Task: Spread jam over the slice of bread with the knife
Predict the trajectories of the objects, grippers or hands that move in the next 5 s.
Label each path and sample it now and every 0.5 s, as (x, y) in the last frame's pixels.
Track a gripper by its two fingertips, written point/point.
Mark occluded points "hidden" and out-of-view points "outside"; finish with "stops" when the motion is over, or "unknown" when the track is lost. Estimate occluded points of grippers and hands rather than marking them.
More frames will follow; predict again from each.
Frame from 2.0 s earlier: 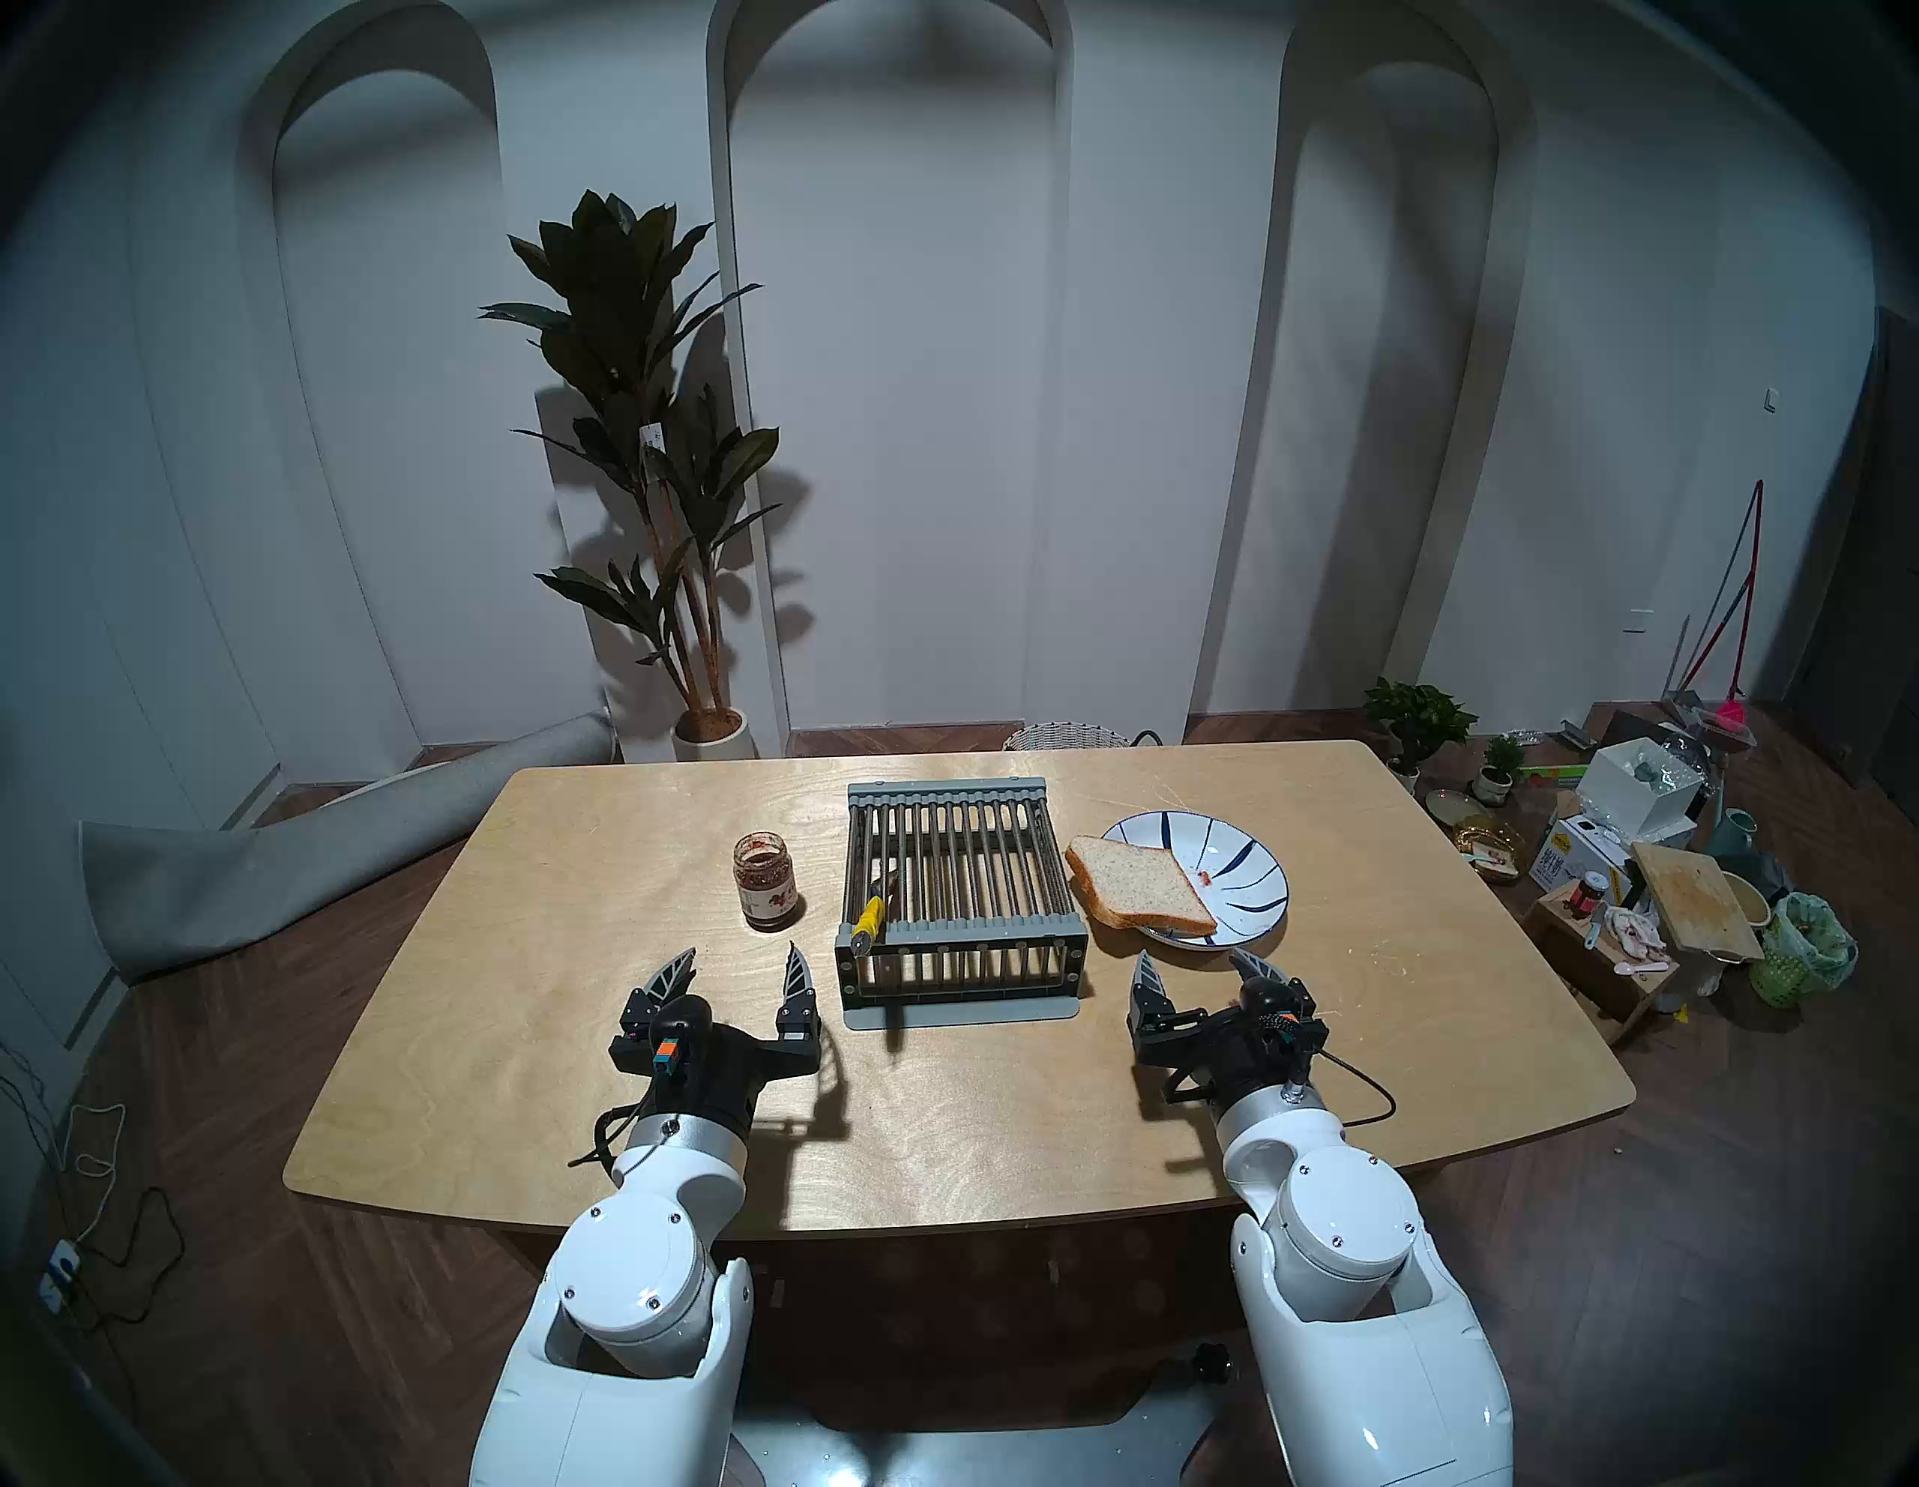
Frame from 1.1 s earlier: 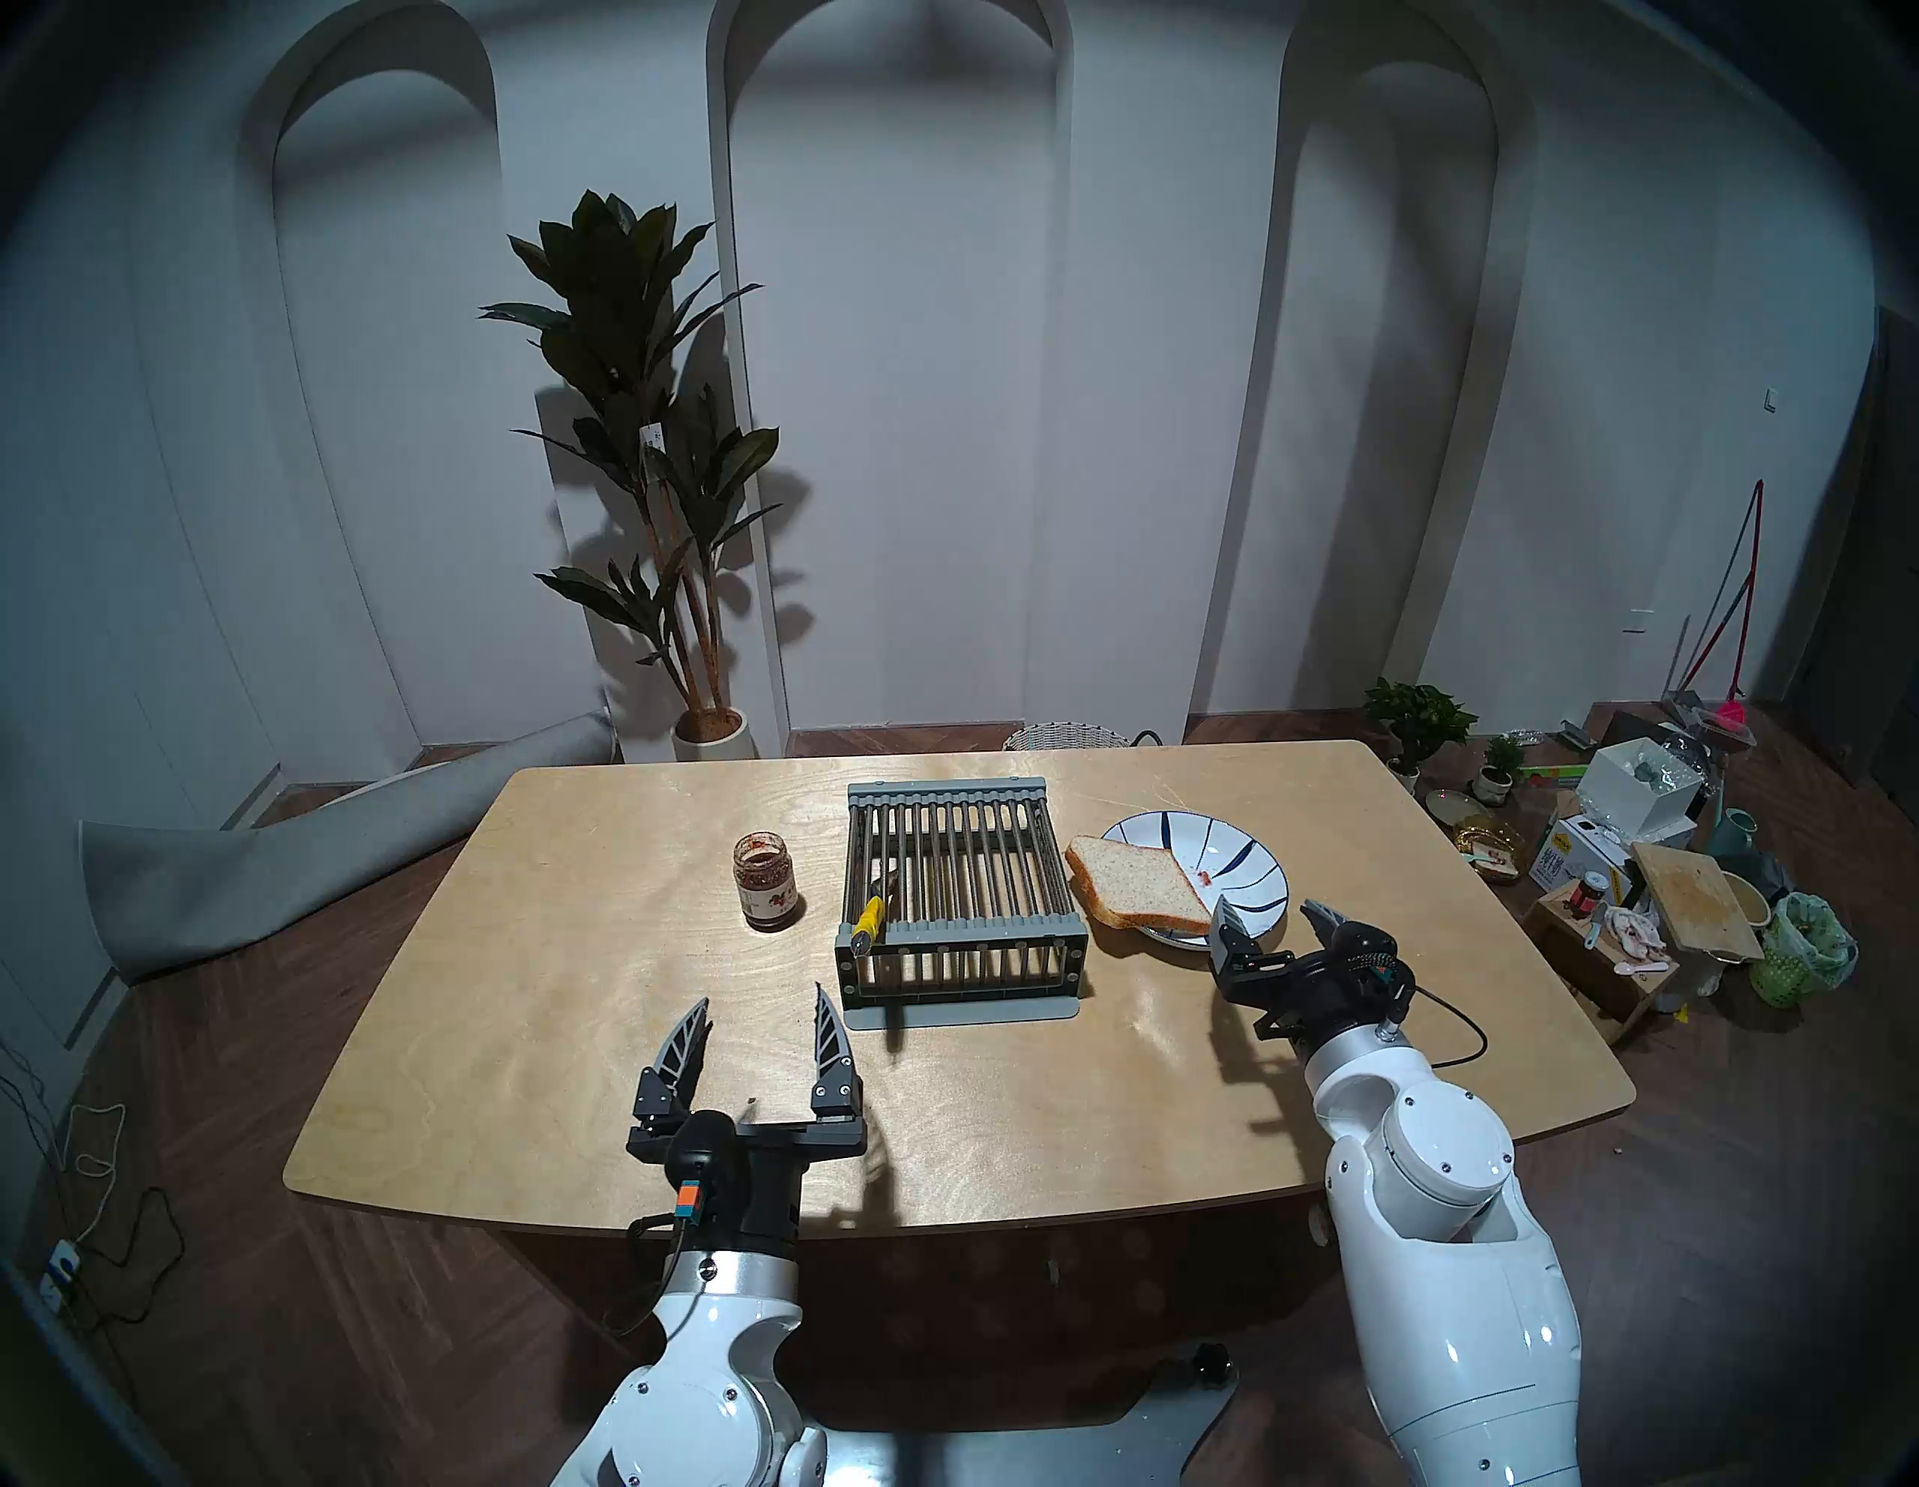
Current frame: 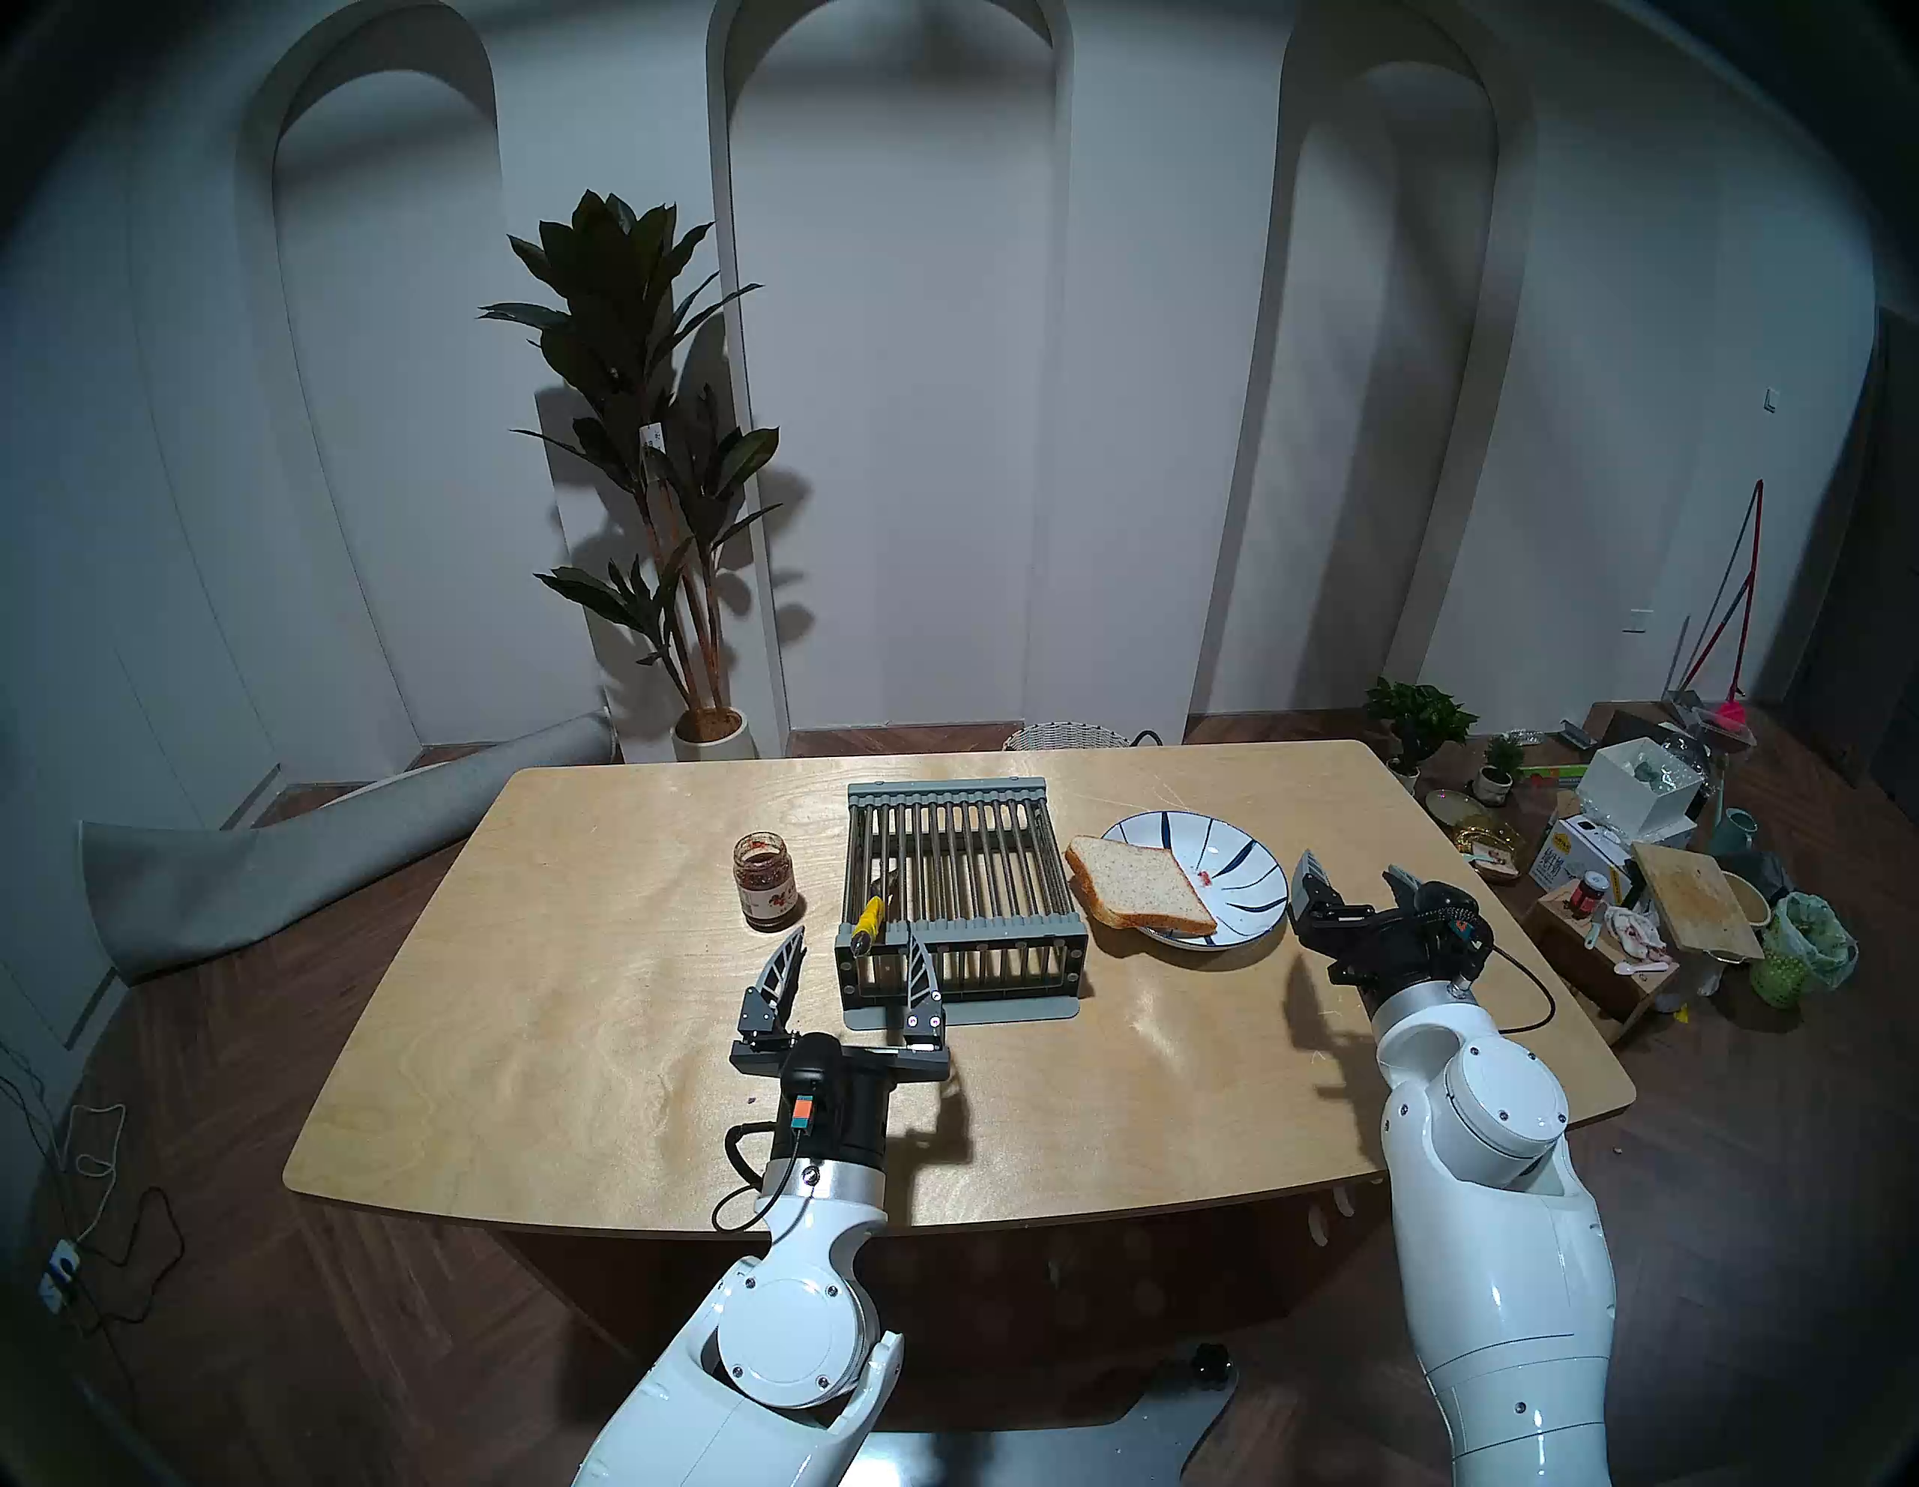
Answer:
yellow-handled knife: (867, 932) (867, 932) (867, 932) (867, 932) (867, 932) (871, 922) (876, 912) (880, 892) (884, 860) (888, 828) (879, 764)
robot's left gripper: (803, 934)/(906, 936) (802, 914)/(904, 913) (808, 901)/(906, 898) (818, 889)/(914, 886) (841, 885)/(899, 881) (865, 881)/(893, 879) (880, 881)/(894, 881) (874, 826)/(887, 827) (881, 802)/(892, 803) (885, 739)/(897, 740) (879, 670)/(890, 671)
robot's right gripper: (1374, 861)/(1295, 848) (1383, 859)/(1304, 844) (1390, 856)/(1311, 840) (1393, 854)/(1313, 838) (1395, 847)/(1315, 832) (1399, 843)/(1320, 826) stops

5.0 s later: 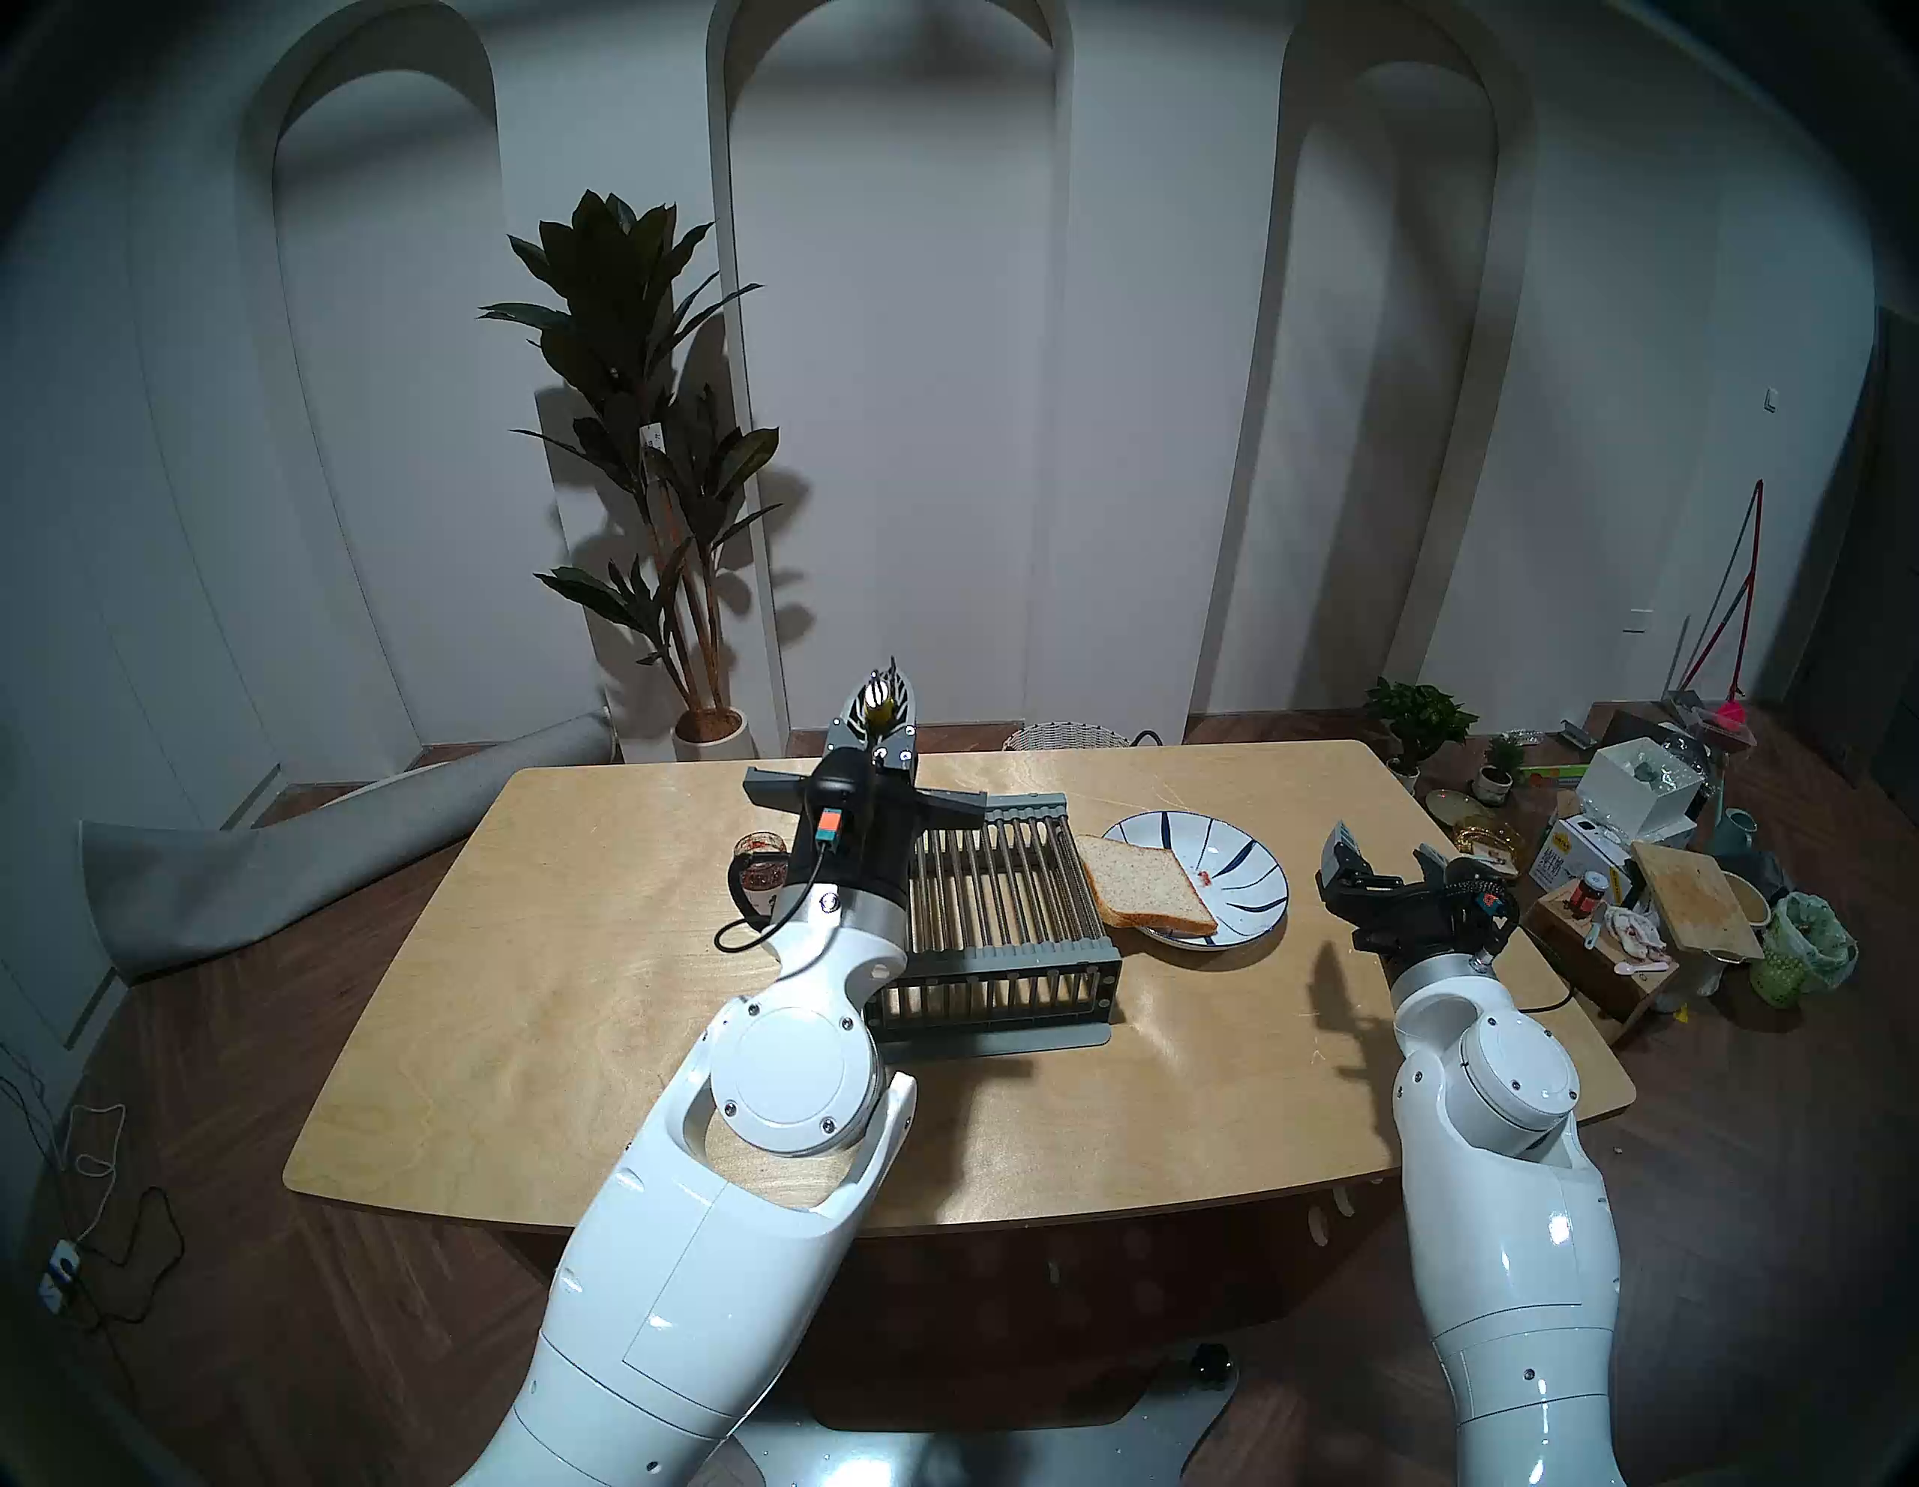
yellow-handled knife: (879, 764) (822, 717) (750, 726) (747, 731) (744, 736) (741, 741) (750, 755) (759, 770) (781, 778) stops
robot's left gripper: (879, 670)/(890, 671) (821, 628)/(832, 629) (755, 616)/(764, 618) (739, 612)/(748, 615) (750, 628)/(758, 630) (750, 629)/(758, 632) (756, 651)/(764, 653) (769, 676)/(777, 679) (802, 696)/(809, 699) (816, 708)/(823, 711) (813, 712)/(820, 715)
robot's right gripper: (1405, 839)/(1328, 819) (1408, 801)/(1330, 780) (1400, 767)/(1318, 746) (1392, 765)/(1308, 743) (1394, 762)/(1311, 738) (1393, 760)/(1310, 737) (1390, 761)/(1307, 738) (1394, 763)/(1310, 740) (1402, 768)/(1319, 744) (1415, 764)/(1332, 738) (1433, 758)/(1350, 729)

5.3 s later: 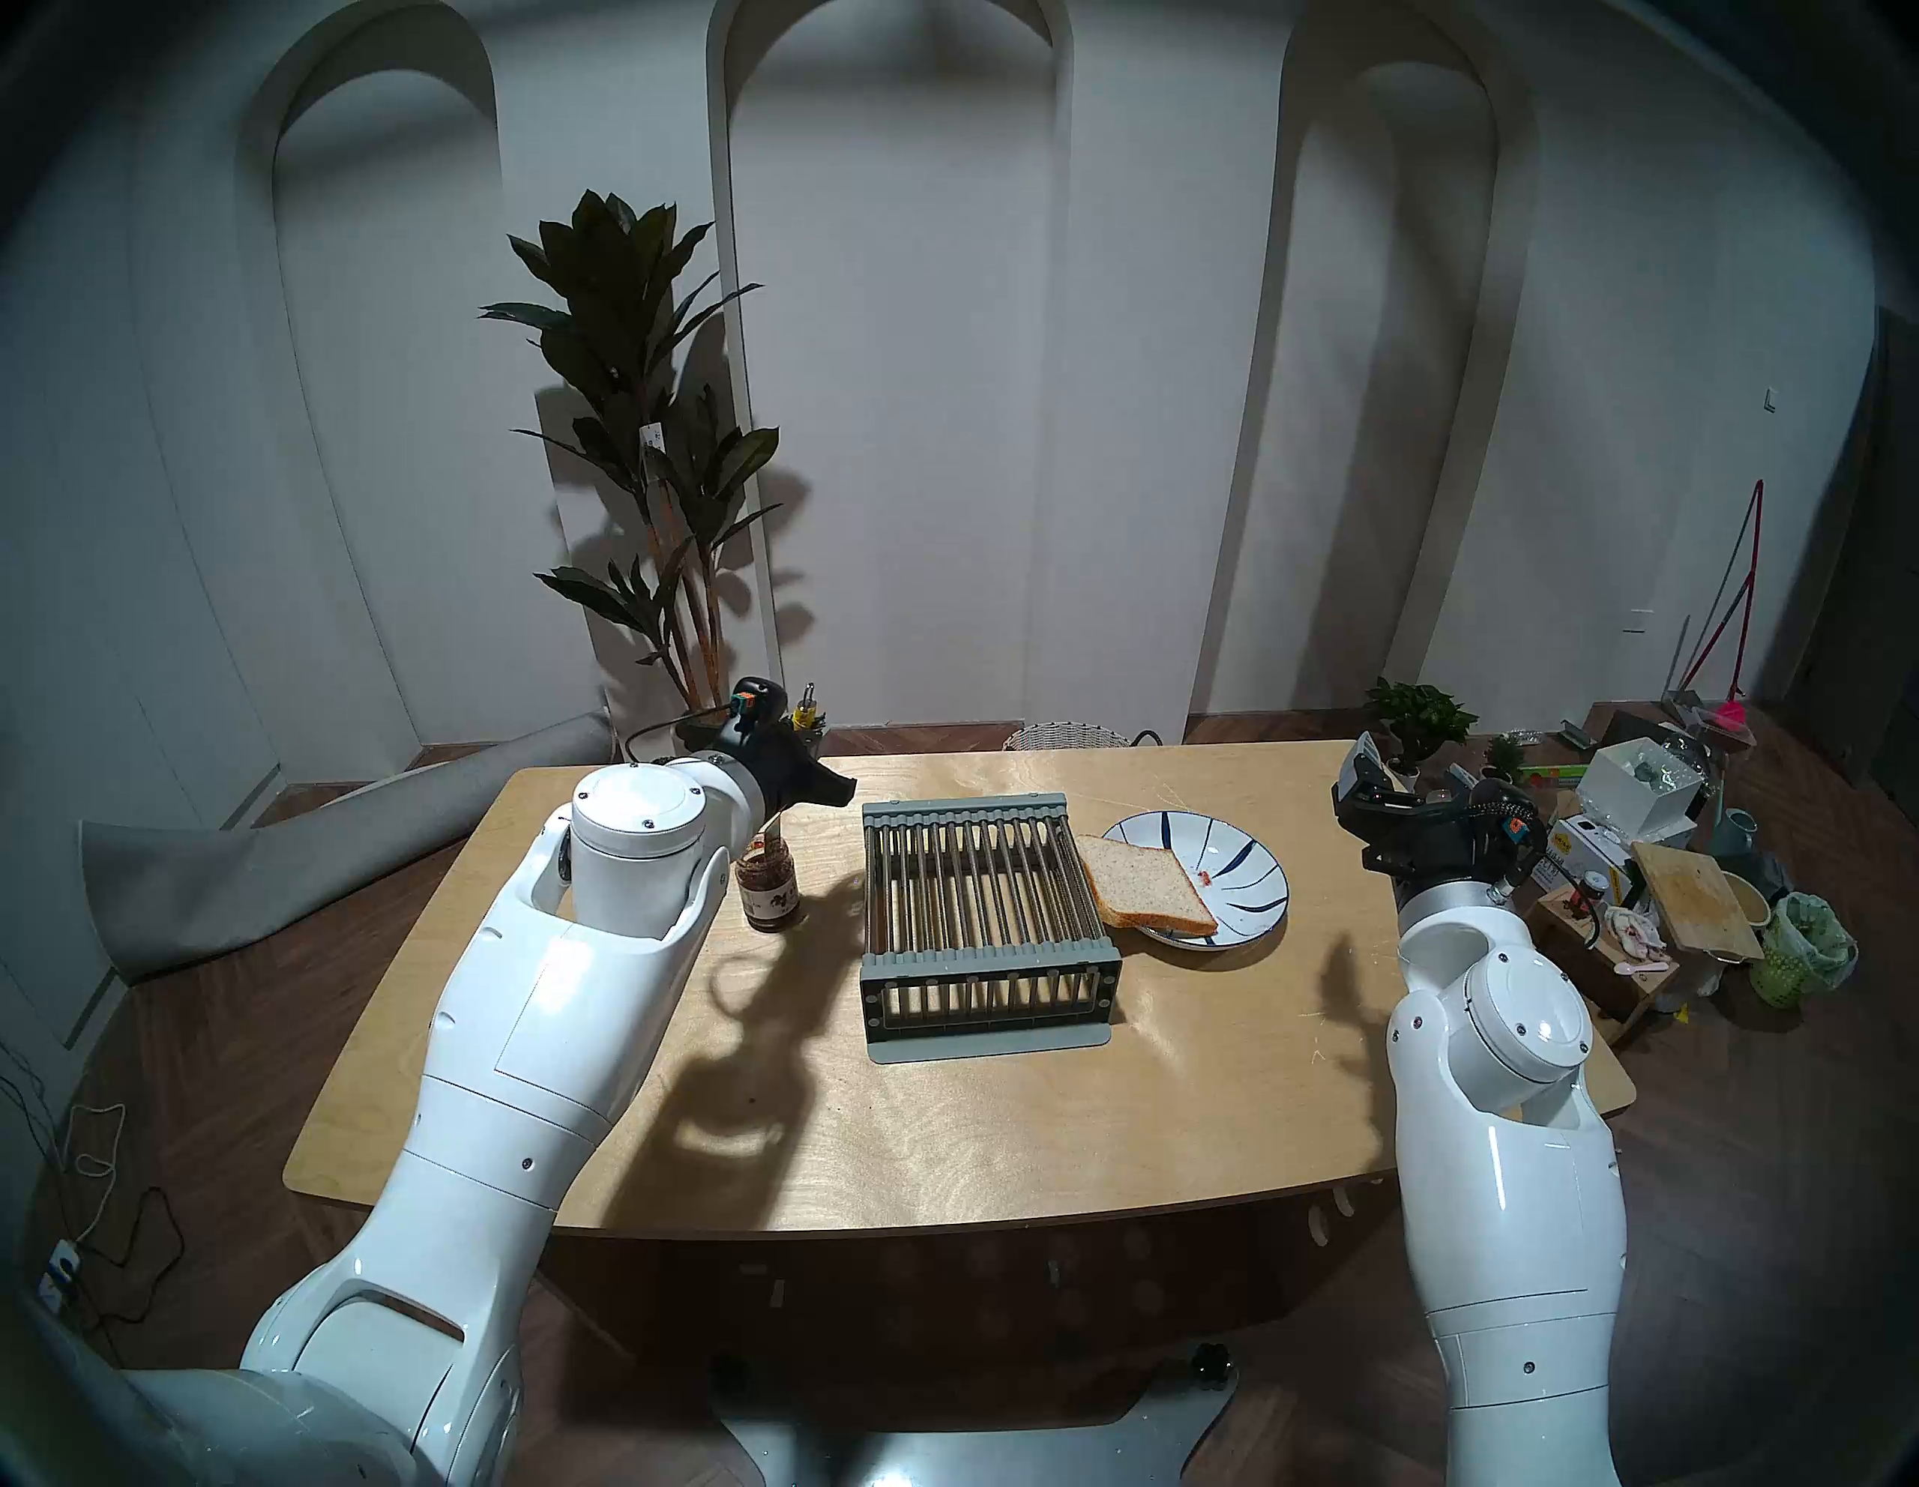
robot's left gripper: (810, 720)/(817, 723) (819, 726)/(826, 729) (837, 739)/(844, 742) (832, 743)/(838, 747) (821, 743)/(827, 747) (825, 754)/(831, 758) (827, 753)/(833, 758) (818, 735)/(823, 740) (823, 734)/(829, 739) (837, 722)/(843, 728) (871, 718)/(876, 724)
robot's right gripper: (1436, 759)/(1353, 730) (1437, 768)/(1354, 737) (1437, 796)/(1358, 762) (1420, 806)/(1343, 771) (1404, 806)/(1329, 772) (1420, 816)/(1346, 780) (1422, 835)/(1350, 799) (1412, 833)/(1341, 796) (1408, 834)/(1339, 796) (1413, 842)/(1346, 803) (1424, 849)/(1360, 809)

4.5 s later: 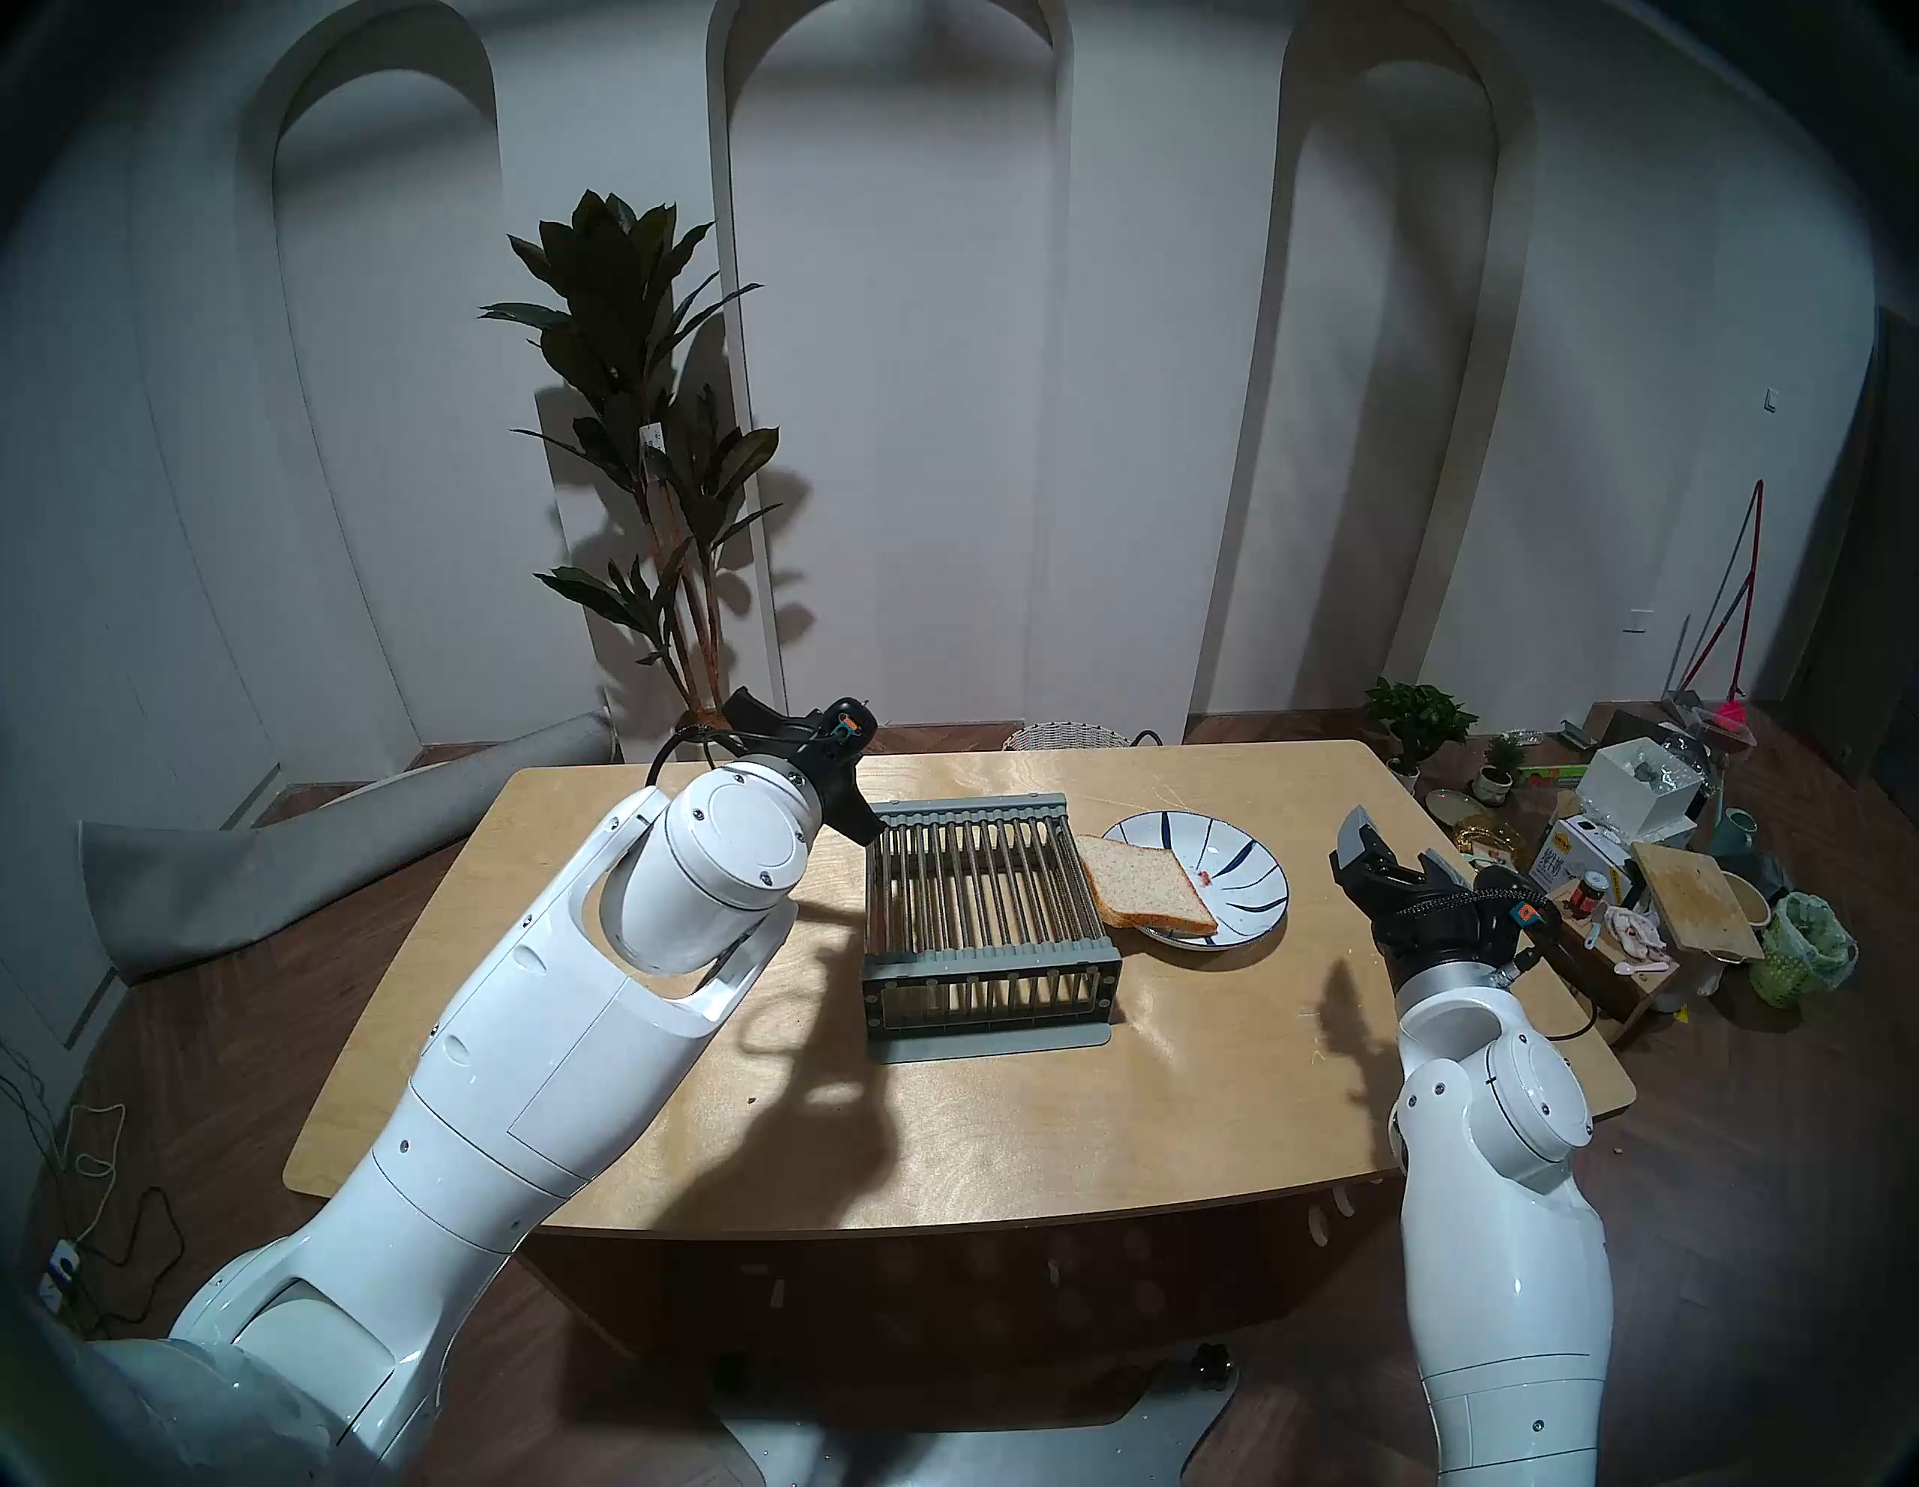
yellow-handled knife: hidden hidden hidden hidden hidden (941, 617) (998, 616) (1055, 615) (1059, 648) (1059, 693) (1064, 736)
robot's left gripper: (837, 722)/(843, 728) (871, 718)/(876, 724) (887, 694)/(893, 700) (887, 625)/(894, 631) (898, 541)/(906, 546) (963, 524)/(971, 527) (1017, 515)/(1025, 516) (1038, 516)/(1046, 515) (1026, 556)/(1034, 555) (1015, 623)/(1022, 621) (1016, 645)/(1022, 643)
robot's right gripper: (1413, 842)/(1346, 803) (1424, 849)/(1360, 809) (1427, 845)/(1366, 805) (1414, 838)/(1350, 802) (1412, 824)/(1344, 794) (1434, 845)/(1363, 816) (1441, 897)/(1374, 861) (1406, 896)/(1344, 854) (1357, 890)/(1304, 845) (1328, 911)/(1278, 866) (1307, 912)/(1259, 869)

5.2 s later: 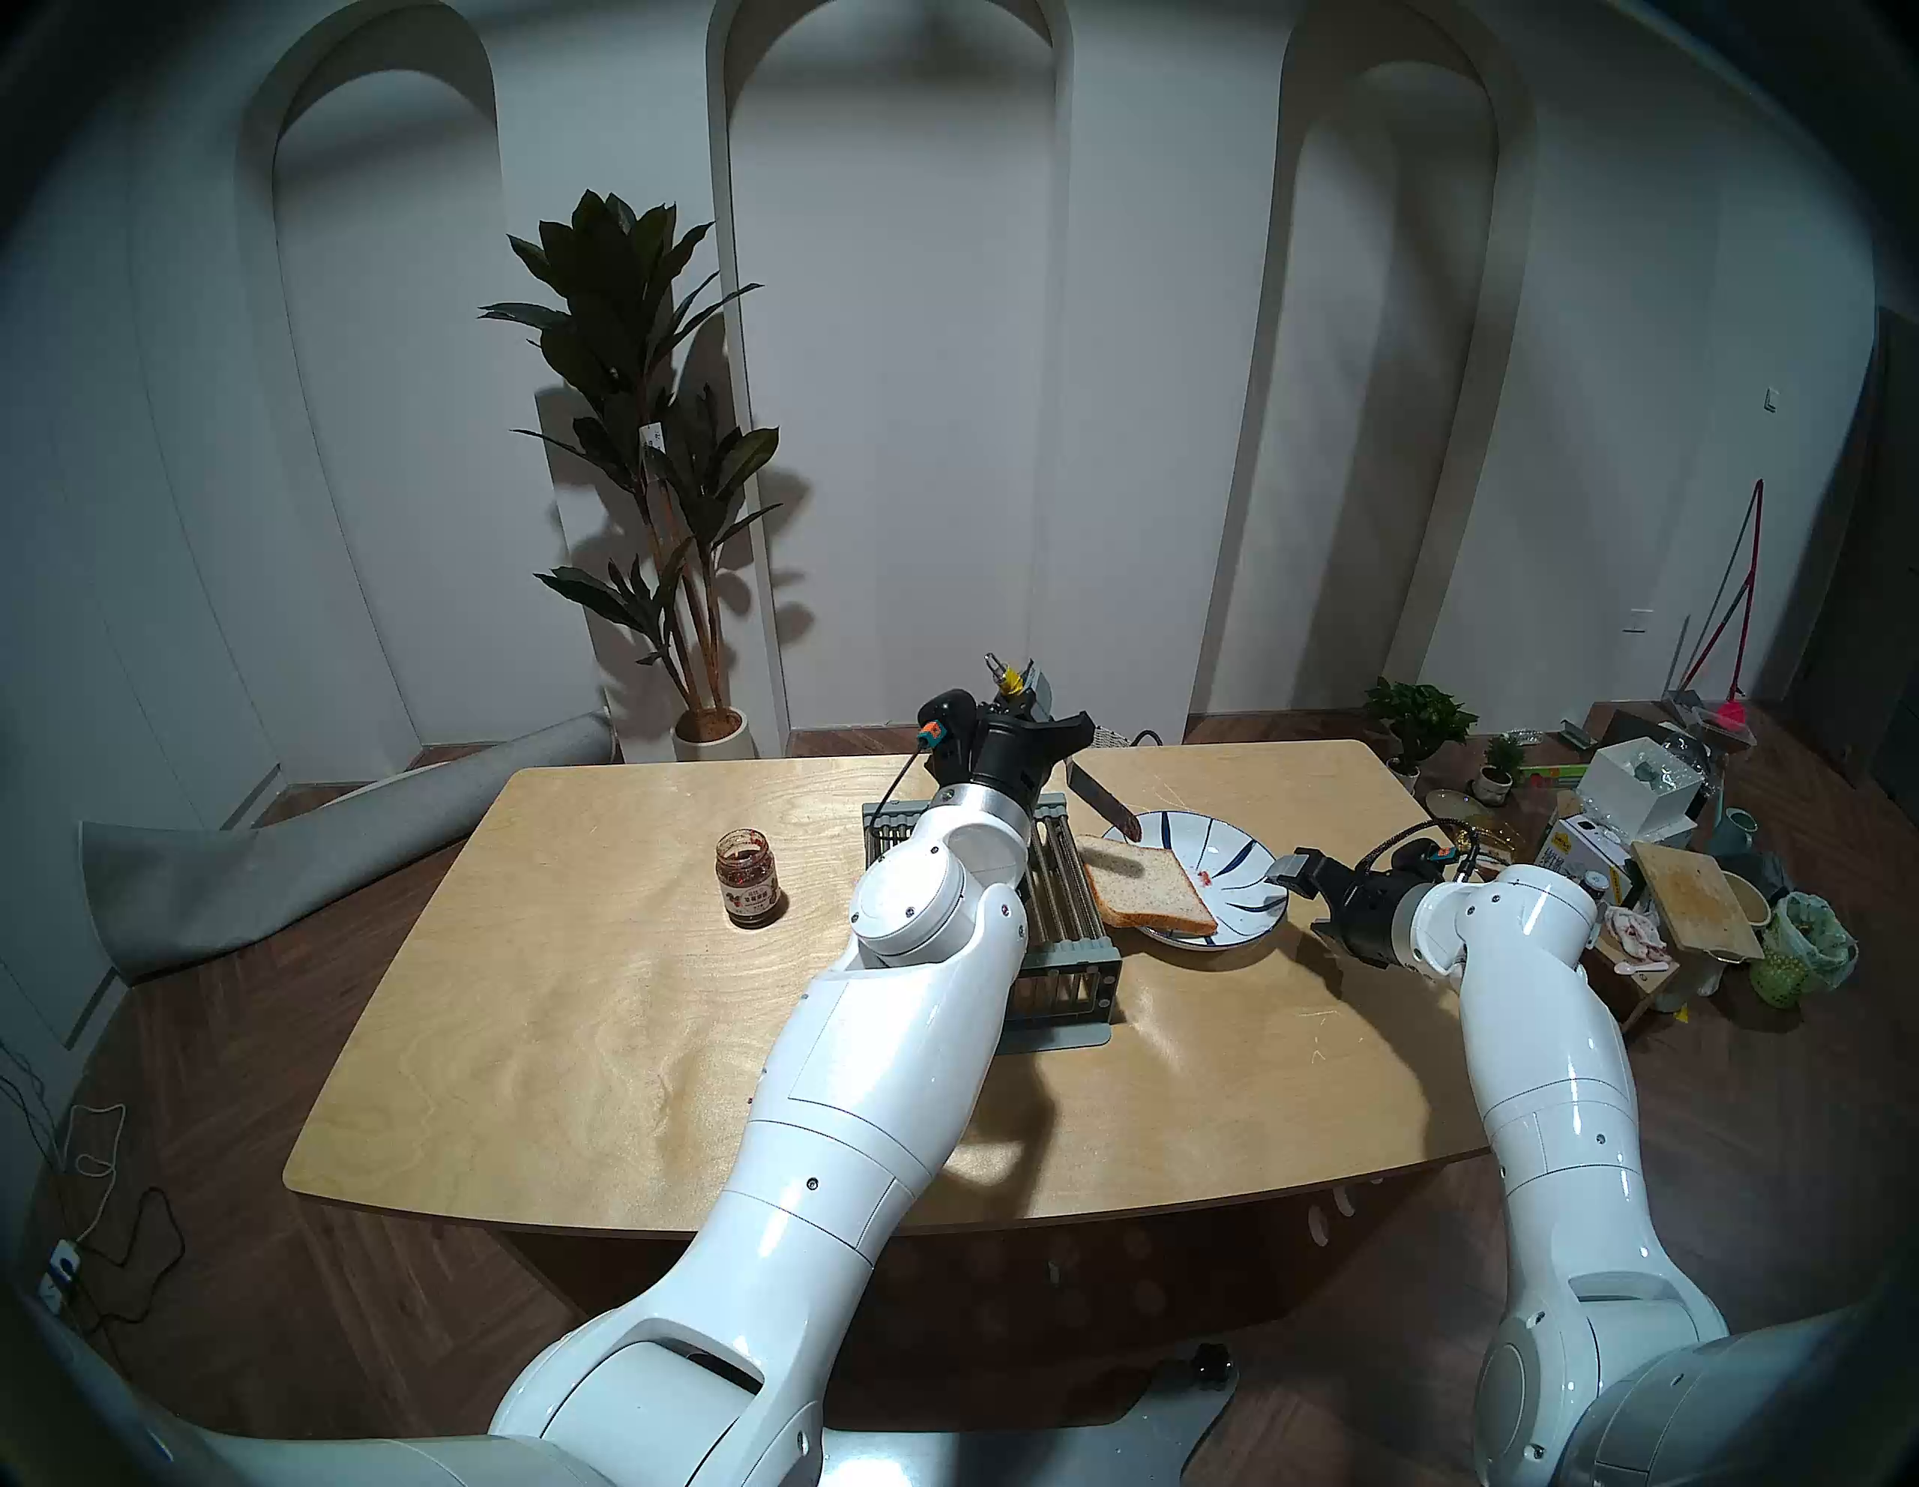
yellow-handled knife: (1068, 752) (1076, 782) (1089, 780) (1097, 789) (1097, 803) (1097, 806) (1095, 809) (1091, 813) stops
robot's left gripper: (1022, 667)/(1029, 665) (1039, 702)/(1045, 701) (1043, 689)/(1049, 687) (1055, 711)/(1061, 709) (1054, 735)/(1061, 733) (1055, 730)/(1061, 728) (1048, 730)/(1054, 728) (1045, 730)/(1051, 728) (1026, 739)/(1032, 737) stops
robot's right gripper: (1304, 915)/(1257, 871) (1300, 918)/(1254, 872) (1284, 915)/(1238, 870) (1279, 912)/(1231, 867) (1264, 913)/(1224, 877) (1248, 912)/(1231, 896) stops

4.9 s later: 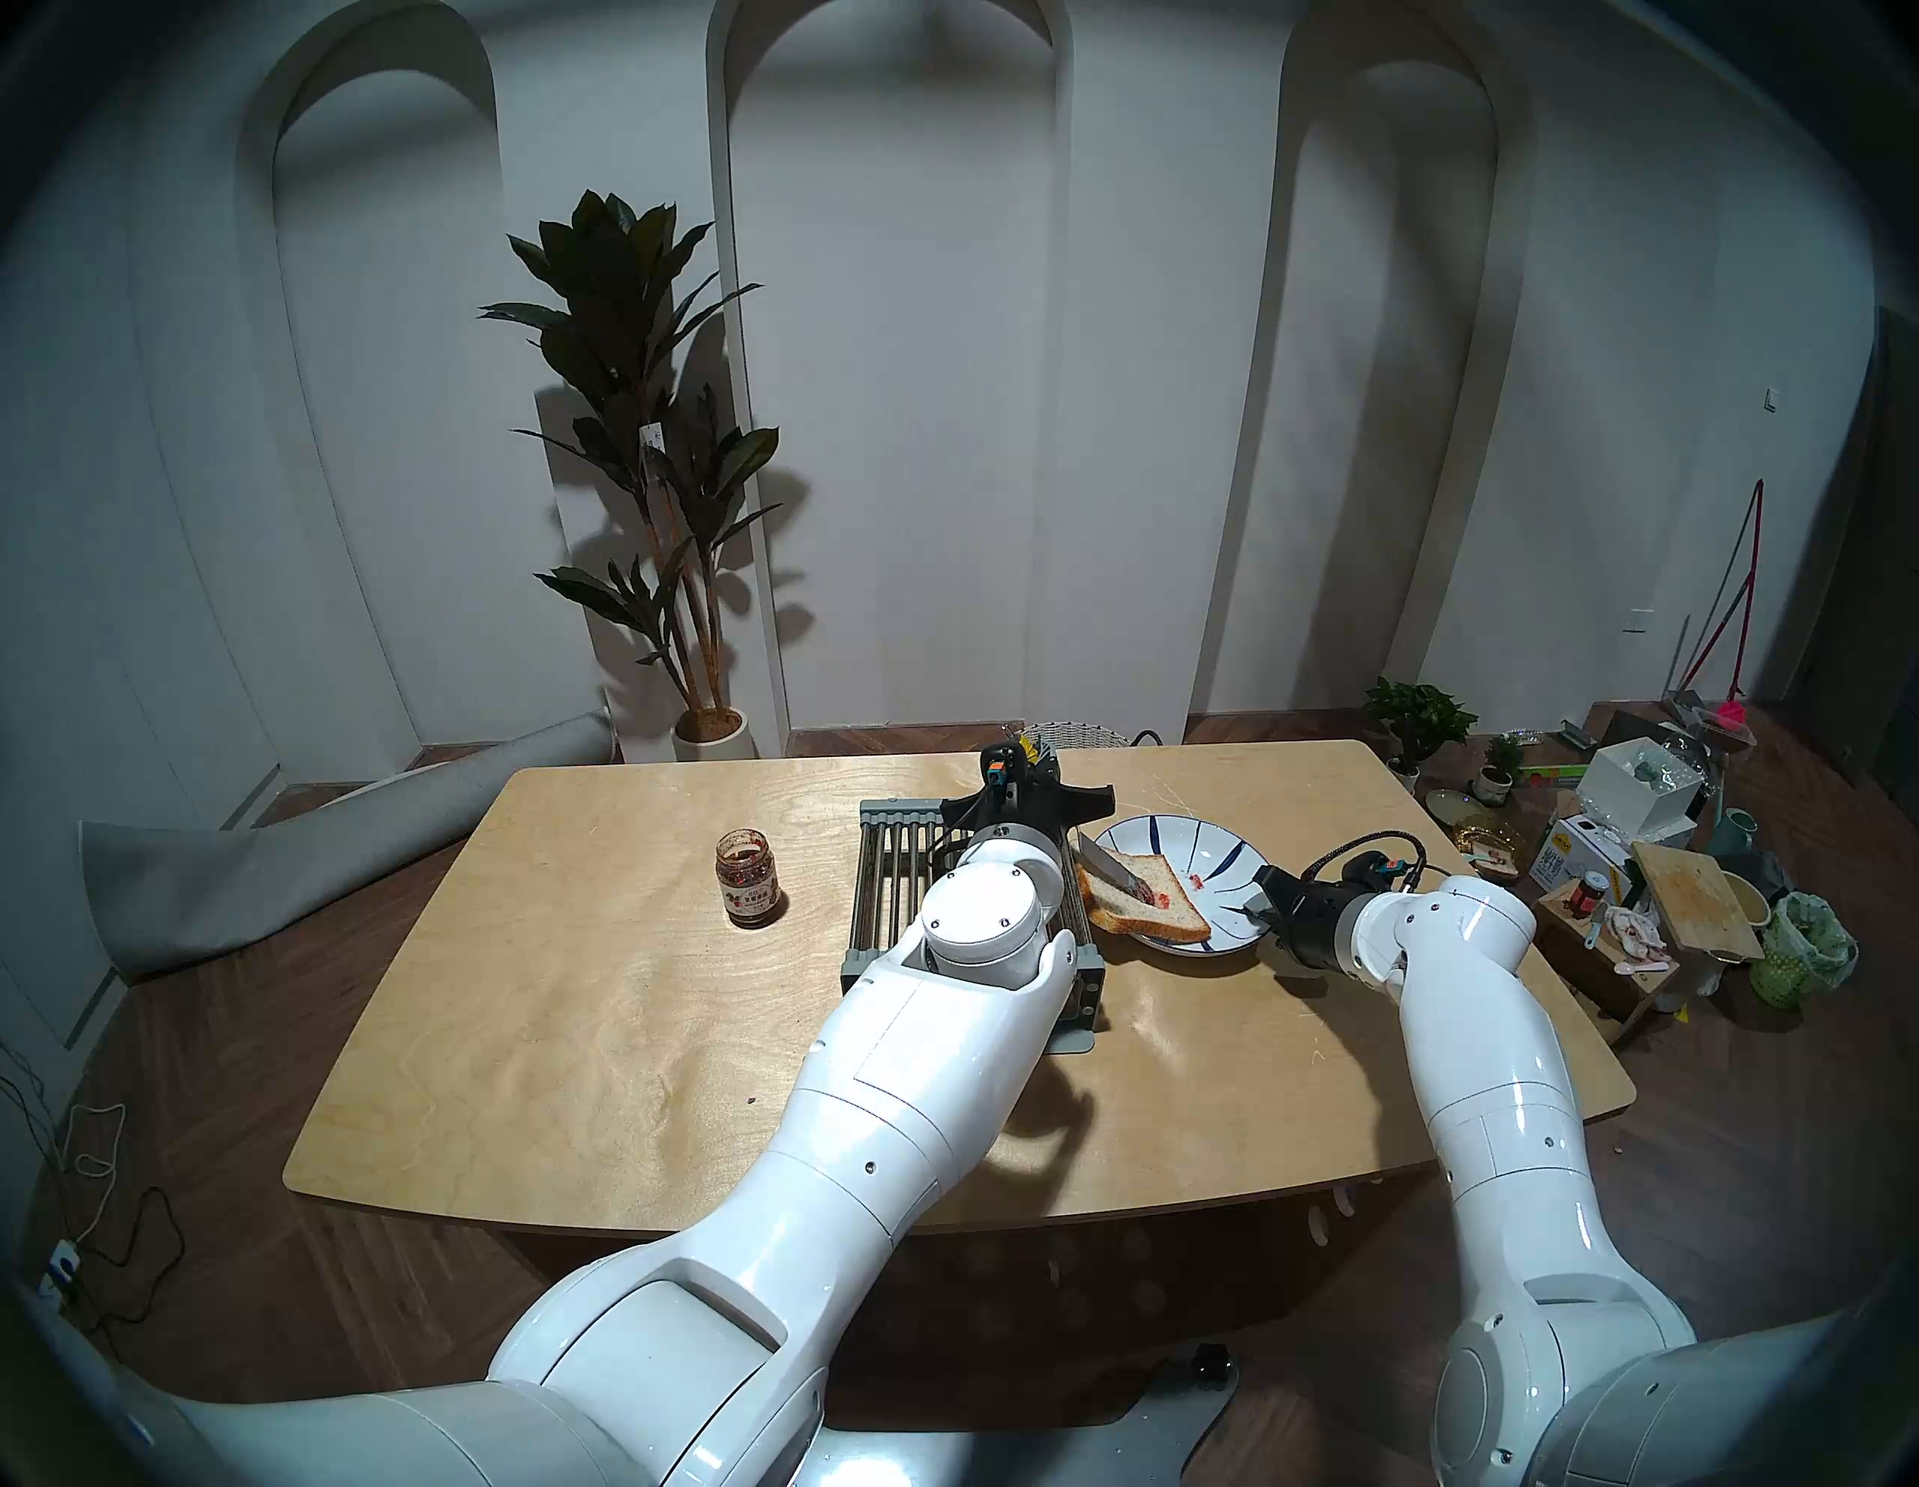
slice of bread: (1136, 893) (1136, 895) (1139, 896) (1150, 898) (1169, 897) stops
white plate with blue stripes: (1178, 887) (1178, 887) (1181, 887) (1194, 887) (1214, 885) stops
robot's right gripper: (1239, 905)/(1236, 903) (1238, 904)/(1235, 902) (1238, 903)/(1236, 901) (1252, 899)/(1250, 897) (1273, 896)/(1271, 894) stops

